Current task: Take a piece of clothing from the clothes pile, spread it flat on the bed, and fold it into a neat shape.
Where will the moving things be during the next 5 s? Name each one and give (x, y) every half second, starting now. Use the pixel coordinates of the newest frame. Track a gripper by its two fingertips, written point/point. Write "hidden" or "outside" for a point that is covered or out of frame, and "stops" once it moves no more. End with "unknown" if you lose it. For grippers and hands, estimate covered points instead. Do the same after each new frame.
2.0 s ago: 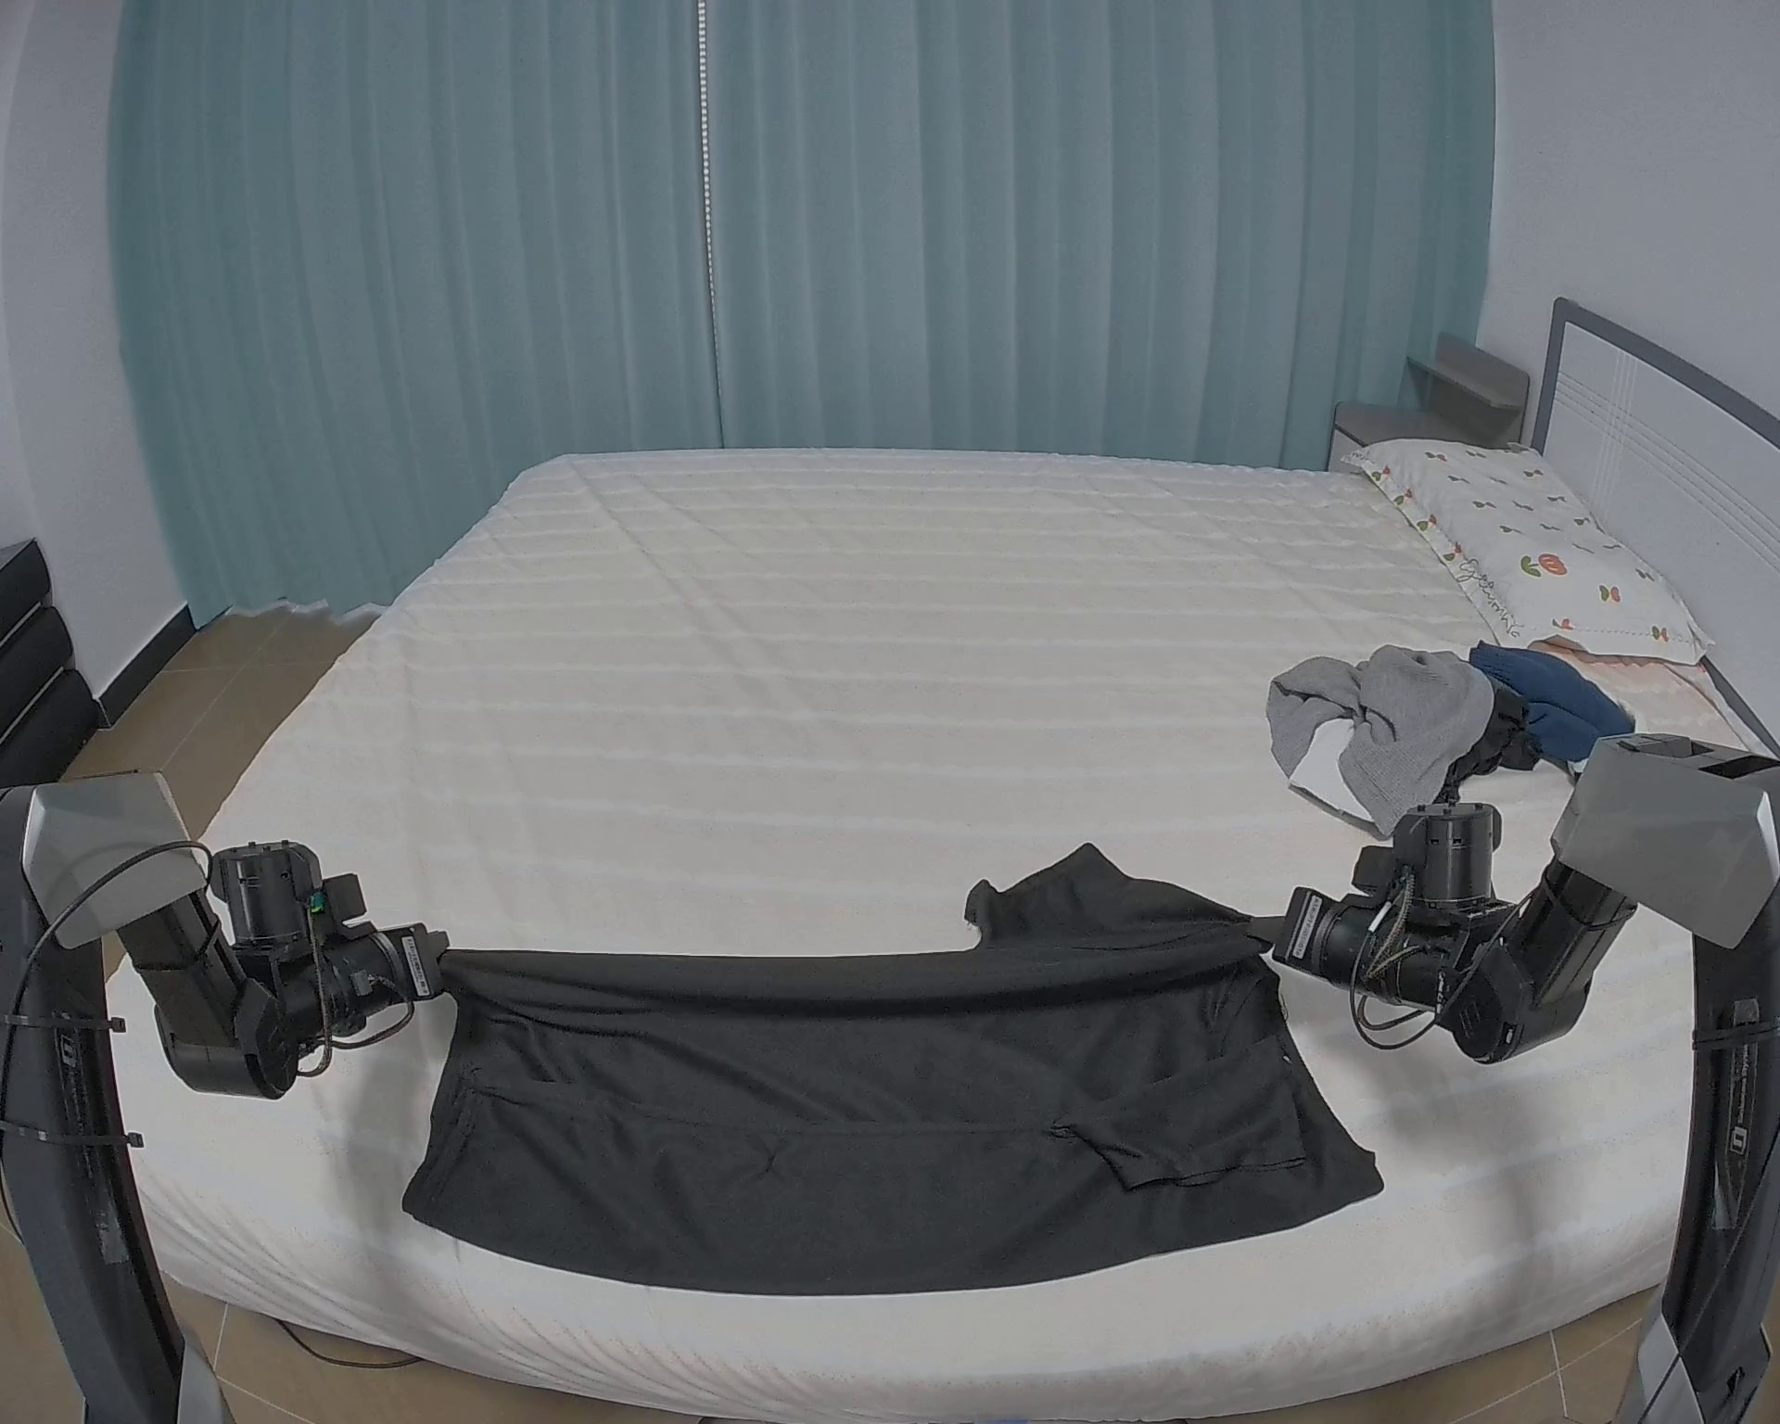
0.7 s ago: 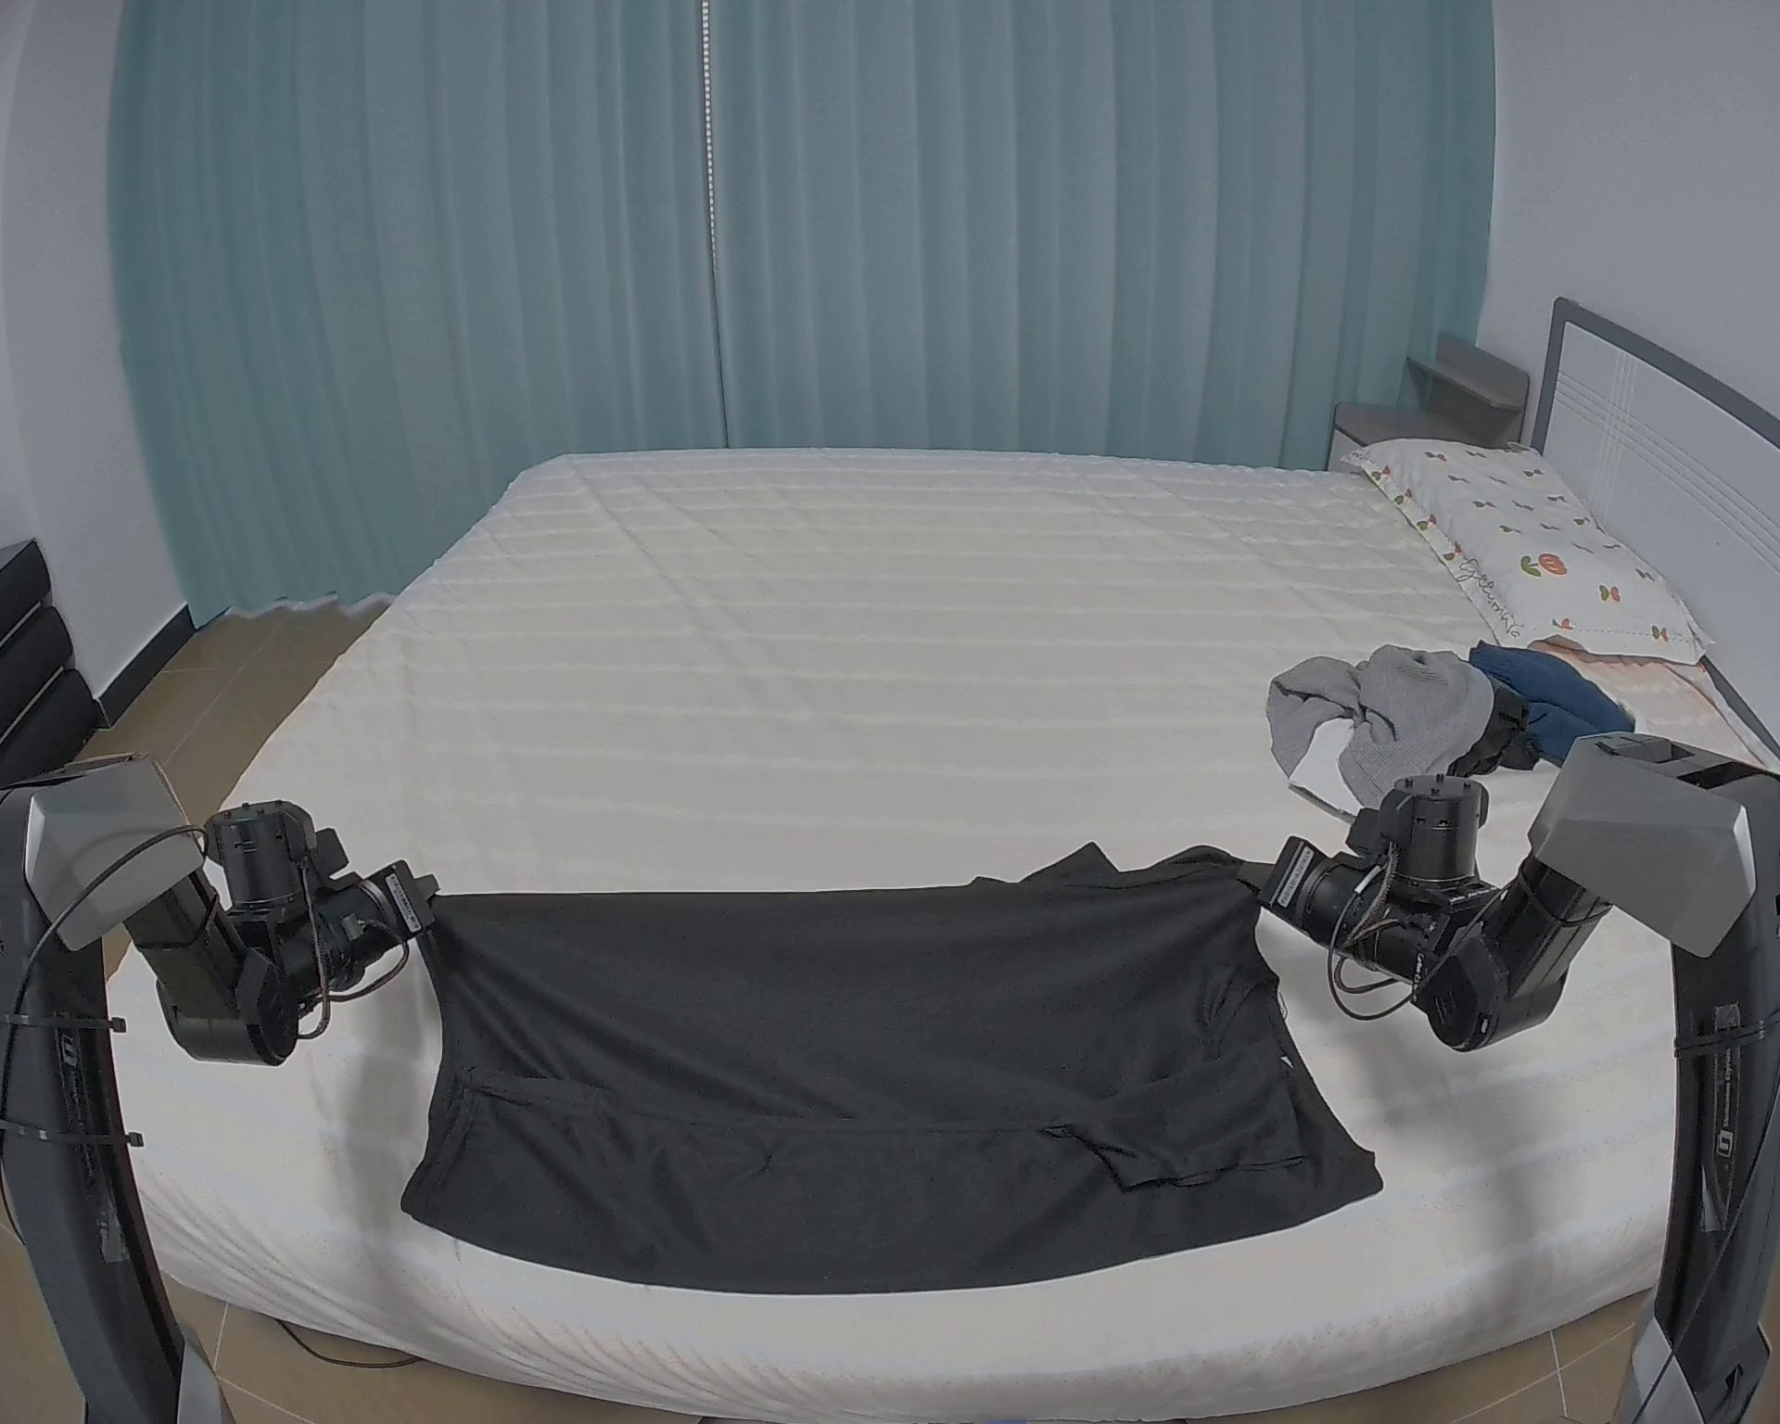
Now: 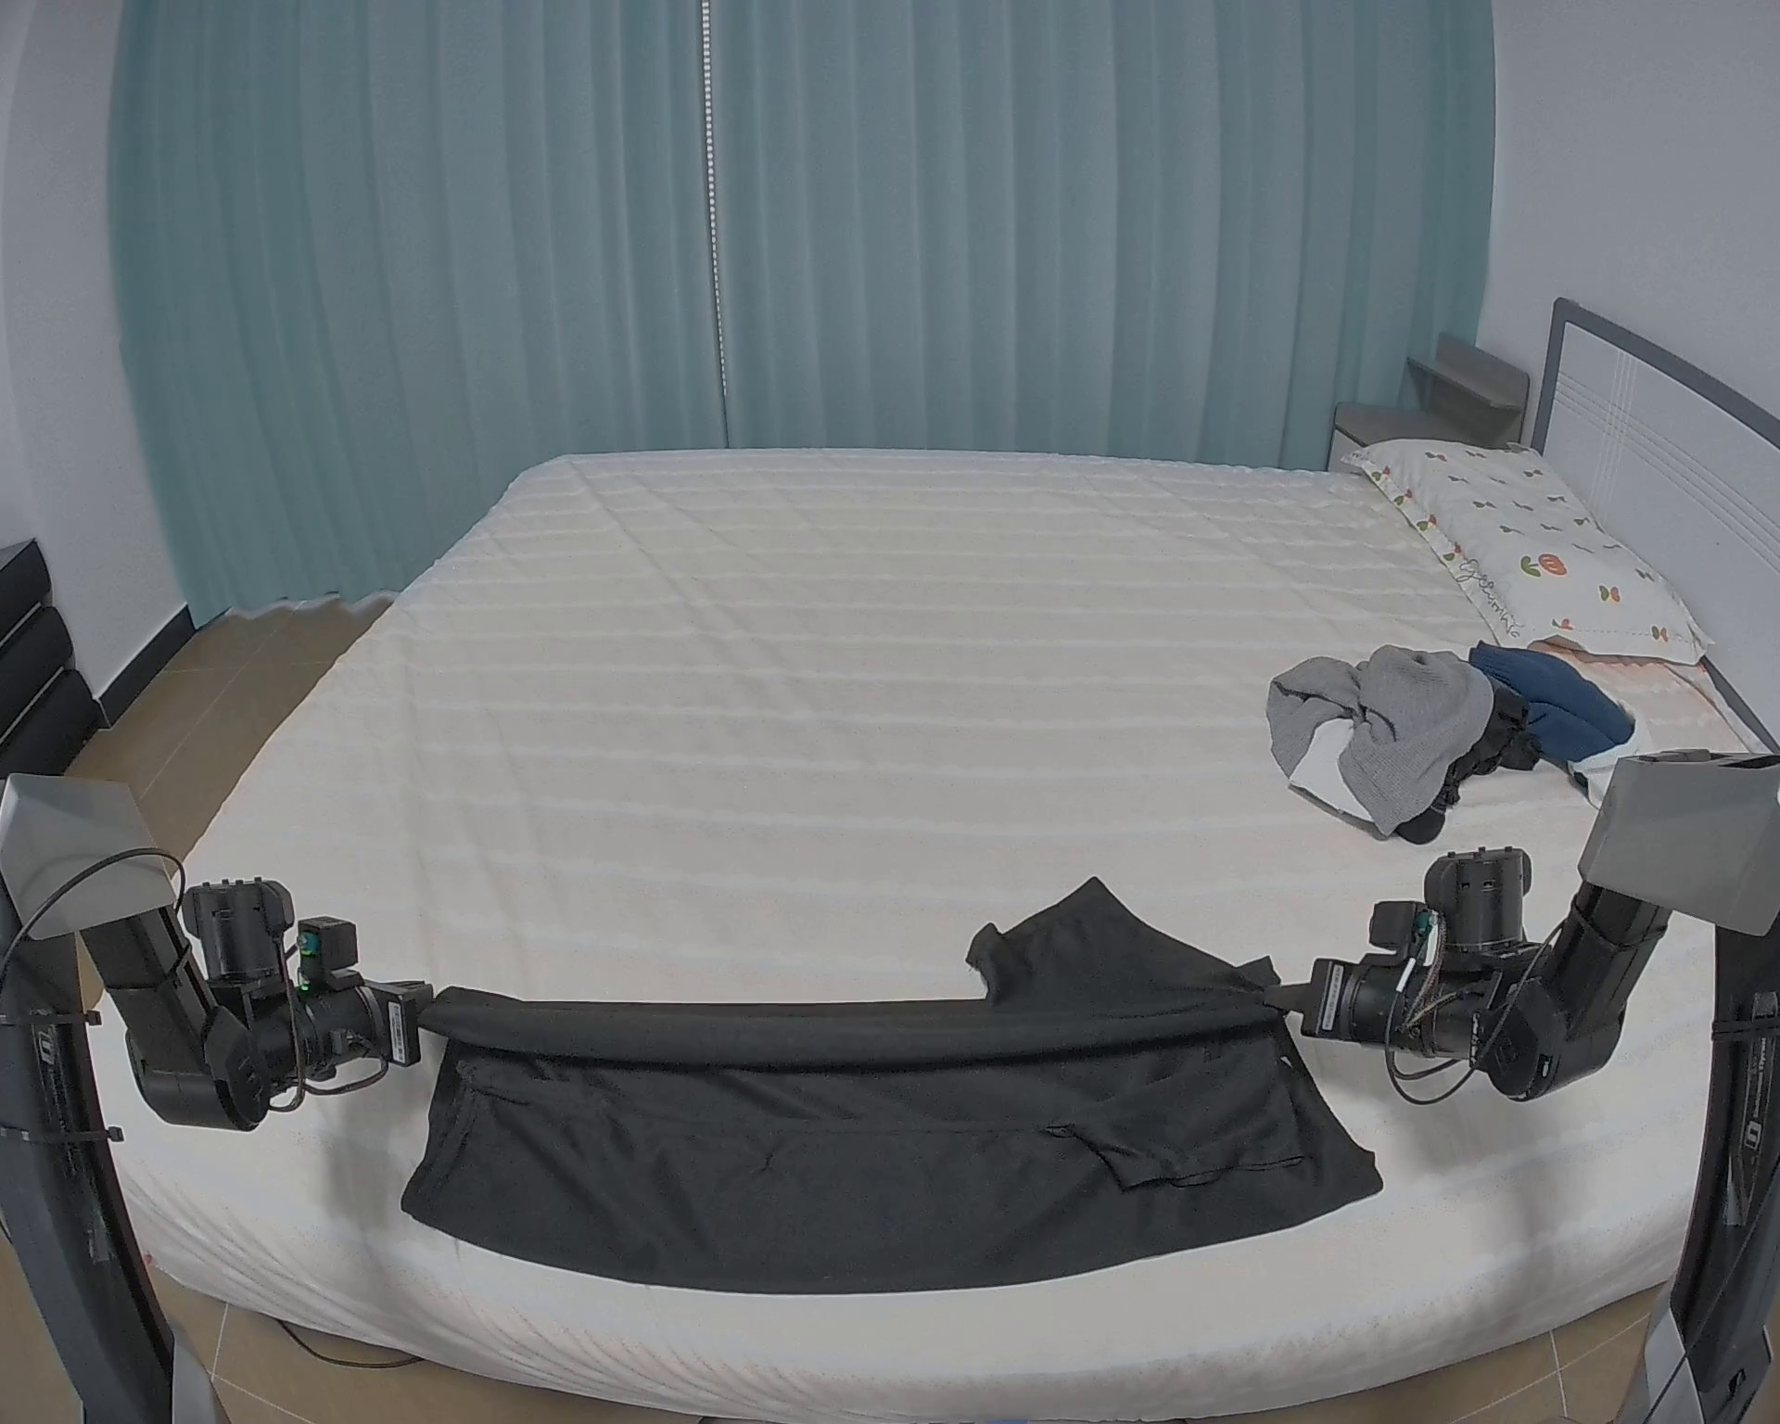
robot's left gripper: (421, 989)/(427, 991) (428, 1040)/(435, 1042) (391, 1028)/(479, 1059) (370, 1002)/(440, 974) (421, 992)/(494, 946) (468, 989)/(478, 983) (427, 963)/(431, 961) (426, 987)/(470, 965) (442, 1008)/(503, 978) (461, 985)/(465, 983) (435, 966)/(439, 964)
robot's right gripper: (1277, 981)/(1281, 982) (1281, 1028)/(1285, 1028) (1252, 986)/(1328, 1006) (1251, 932)/(1316, 996) (1240, 933)/(1297, 1000) (1236, 945)/(1294, 1011) (1239, 936)/(1296, 1002) (1229, 945)/(1286, 1010) (1228, 948)/(1285, 1010) (1229, 939)/(1285, 1002) (1220, 928)/(1275, 989)

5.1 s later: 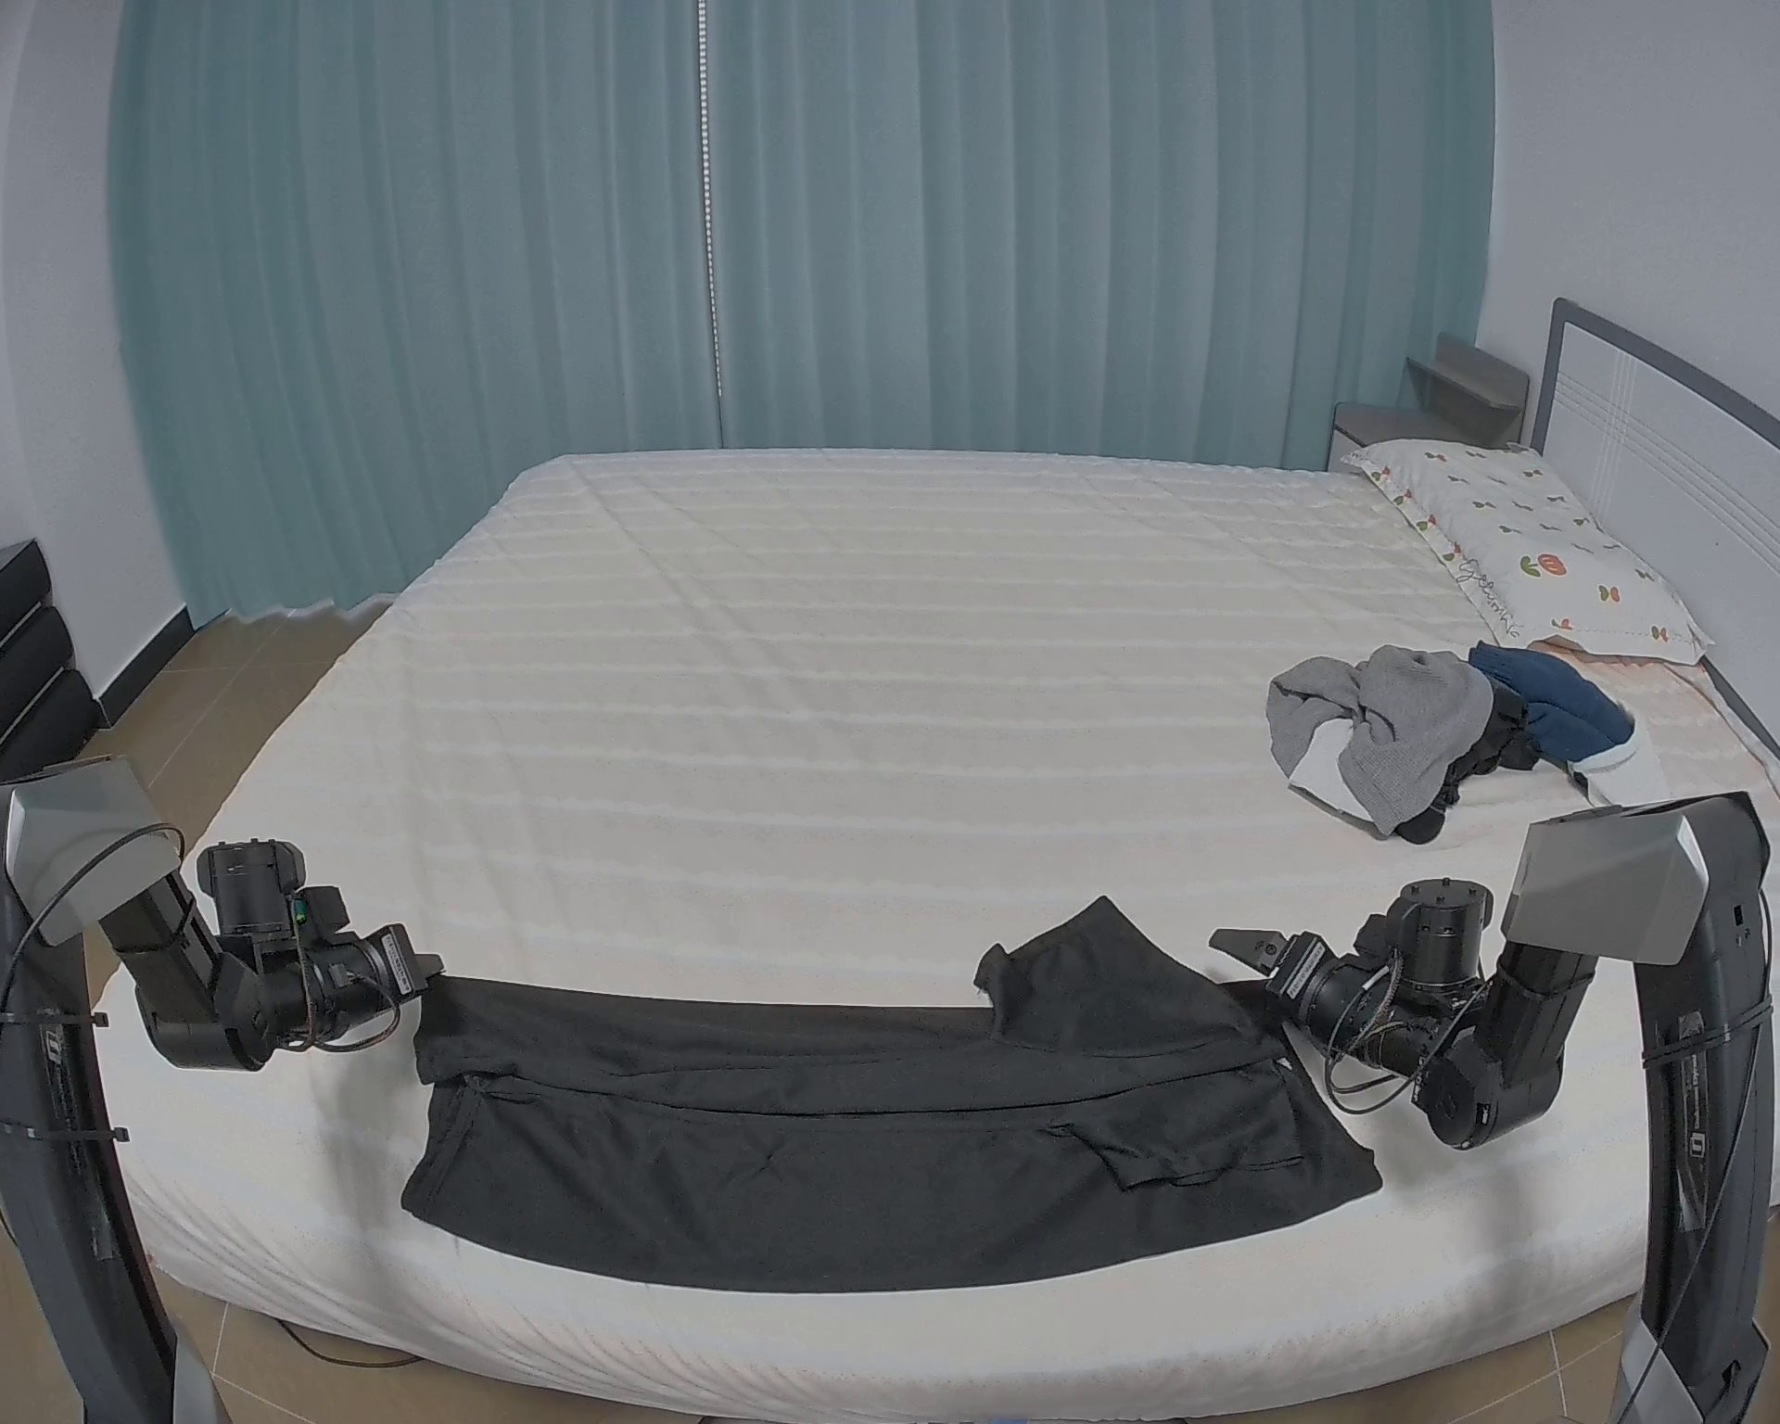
robot's left gripper: (434, 966)/(439, 964) (434, 967)/(438, 964) (434, 969)/(438, 967) (399, 987)/(472, 948) (386, 943)/(452, 887) (386, 939)/(452, 884) (387, 941)/(453, 886) (399, 950)/(466, 895) (402, 955)/(470, 901) (401, 970)/(474, 927) (385, 963)/(461, 920)
robot's right gripper: (1219, 927)/(1275, 988) (1250, 957)/(1254, 962) (1270, 937)/(1275, 942) (1248, 889)/(1309, 951) (1164, 938)/(1253, 970) (1177, 870)/(1268, 901) (1201, 892)/(1296, 920) (1148, 953)/(1243, 975) (1190, 990)/(1199, 992) (1222, 1018)/(1227, 1019) (1250, 1022)/(1255, 1023)

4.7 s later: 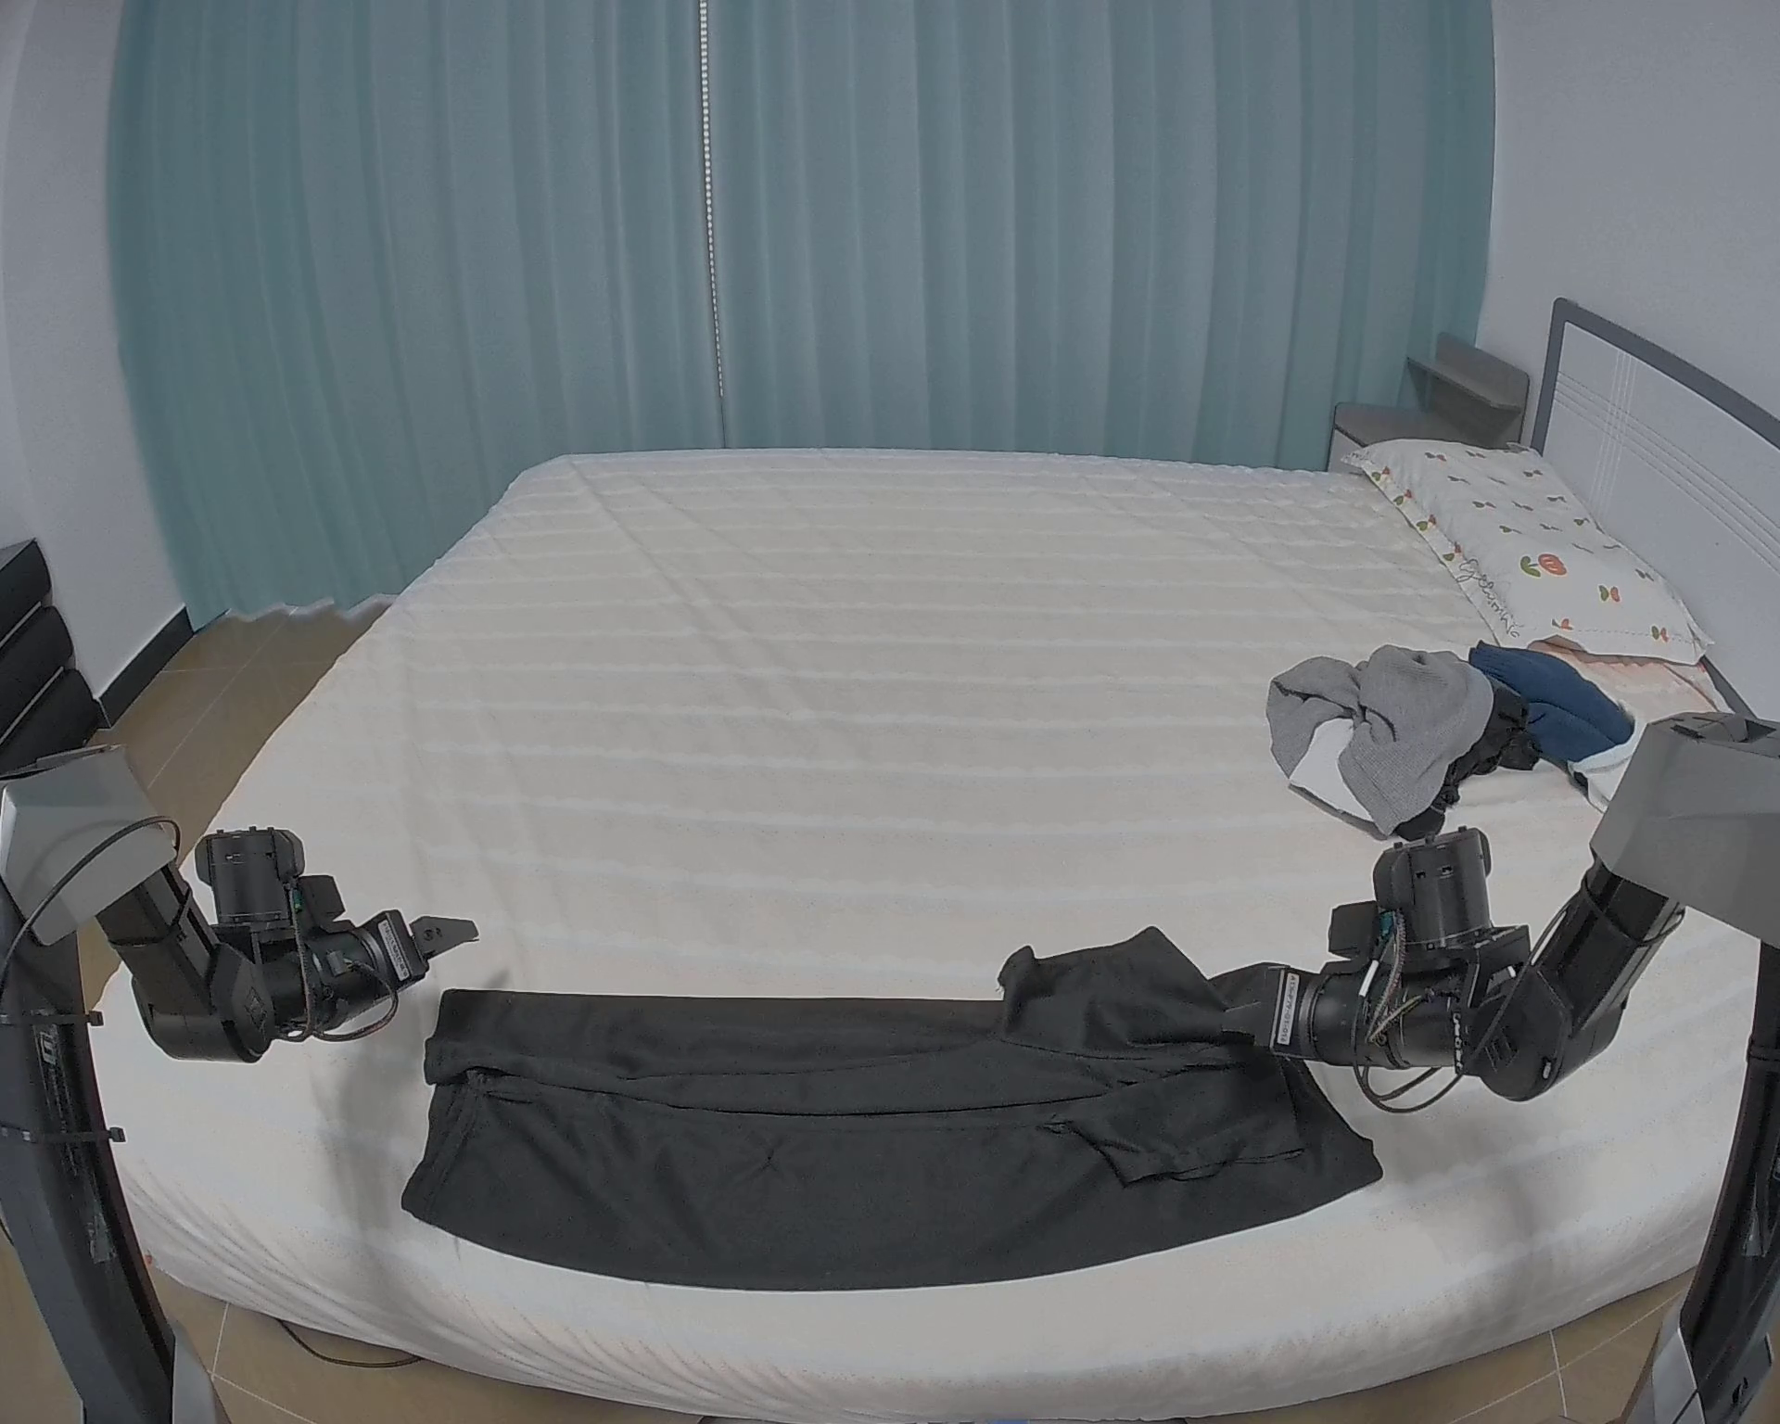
black T-shirt: (896, 1118) (893, 1124) (893, 1124) (893, 1124) (893, 1124) (893, 1124) (893, 1124) (892, 1112) (891, 1092) (884, 1074) (879, 1070)
robot's left gripper: (397, 974)/(472, 932) (381, 982)/(459, 937) (371, 1001)/(460, 959) (395, 1082)/(476, 1019) (428, 1091)/(508, 1024) (446, 1018)/(450, 1014) (444, 1010)/(448, 1005) (444, 1010)/(448, 1005) (436, 963)/(440, 959) (416, 868)/(420, 863) (413, 881)/(417, 877)
robot's right gripper: (1229, 1007)/(1234, 1008) (1265, 1011)/(1270, 1013) (1244, 1036)/(1305, 1057) (1264, 986)/(1346, 1040) (1240, 983)/(1323, 1053) (1188, 1003)/(1274, 1091) (1163, 997)/(1241, 1092) (1192, 1028)/(1206, 1045) (1213, 950)/(1217, 955) (1221, 838)/(1224, 843) (1220, 857)/(1224, 861)

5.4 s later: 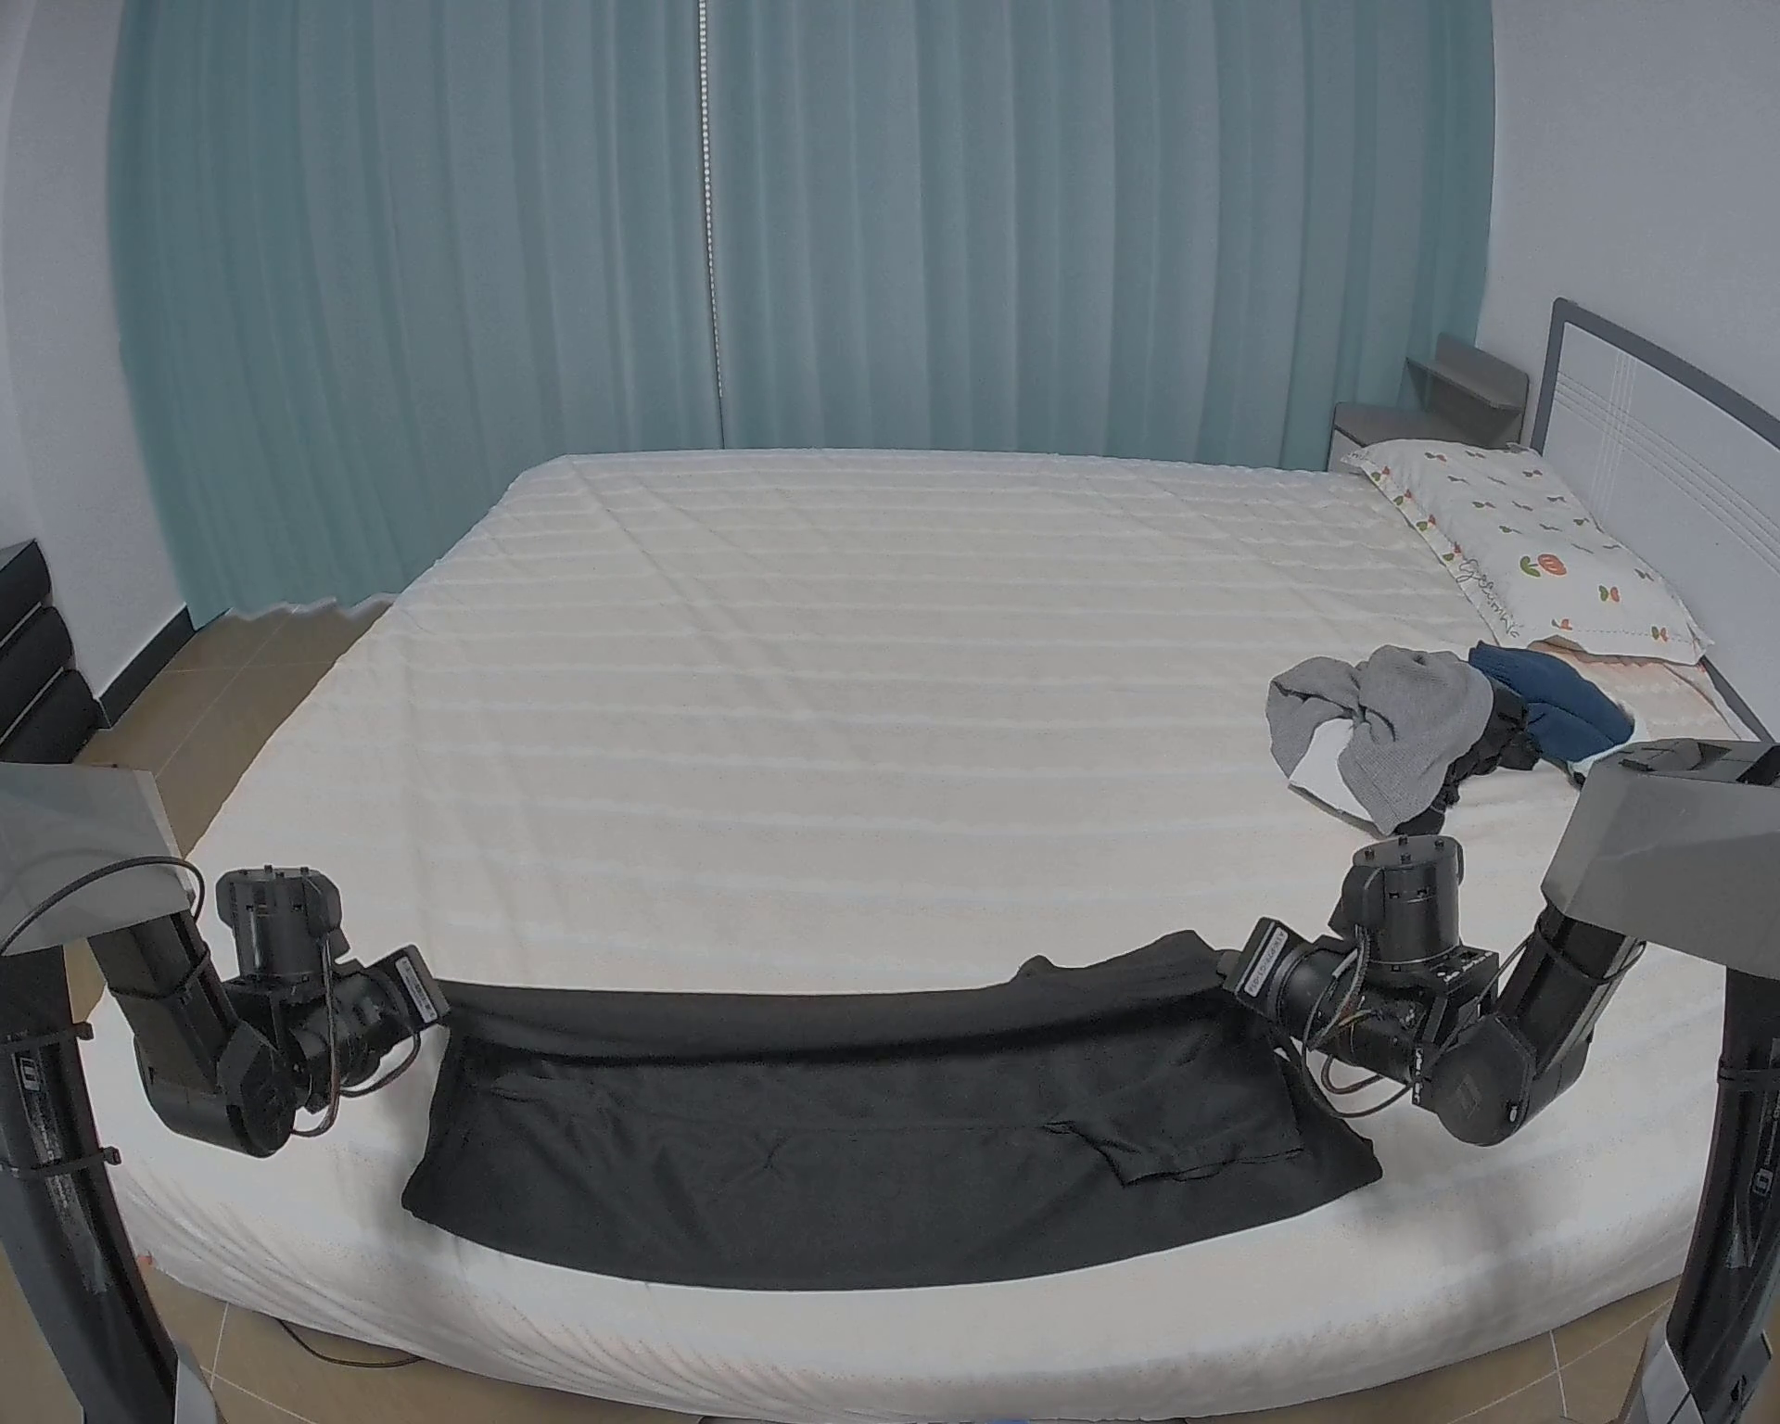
robot's left gripper: (417, 984)/(422, 982) (436, 1092)/(452, 1087) (380, 1087)/(479, 1055) (332, 1060)/(427, 1027) (417, 1050)/(500, 995) (455, 1073)/(530, 991) (488, 1092)/(573, 1015) (512, 1077)/(589, 997) (470, 1080)/(559, 1020) (407, 1088)/(508, 1050) (422, 1060)/(515, 1025)
robot's right gripper: (1232, 948)/(1236, 951) (1221, 1049)/(1236, 1055) (1235, 999)/(1322, 1049) (1367, 971)/(1413, 1053) (1378, 1035)/(1413, 1121) (1369, 1060)/(1406, 1145) (1366, 1064)/(1404, 1148) (1365, 1066)/(1403, 1150) (1363, 1070)/(1404, 1153) stops

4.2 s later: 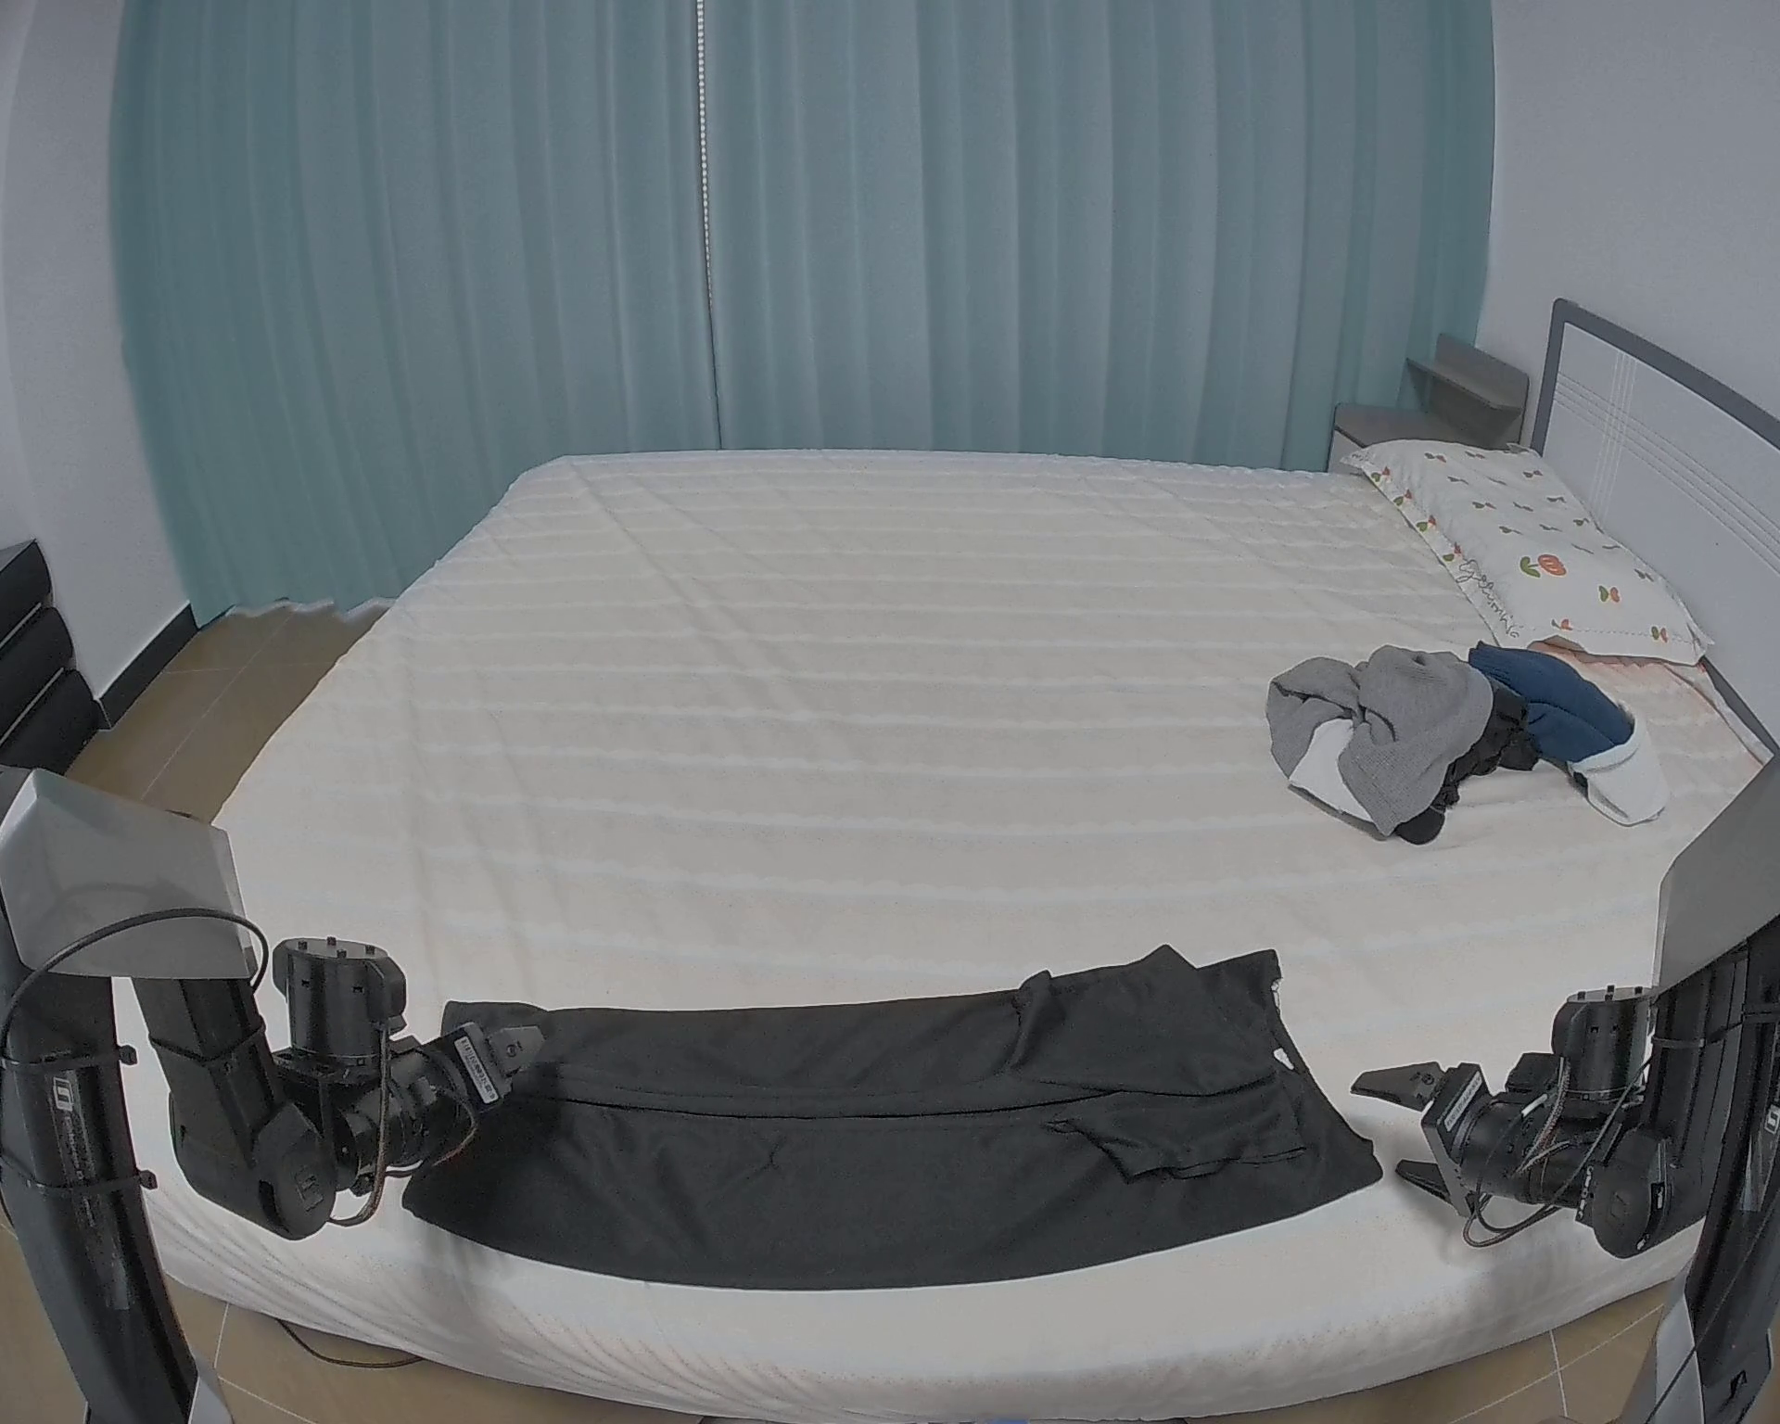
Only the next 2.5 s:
robot's left gripper: (436, 1082)/(534, 1037) (412, 1079)/(509, 1040) (427, 1062)/(521, 1031) (446, 1082)/(541, 1053) (479, 1078)/(516, 1068) (487, 1069)/(496, 1067)

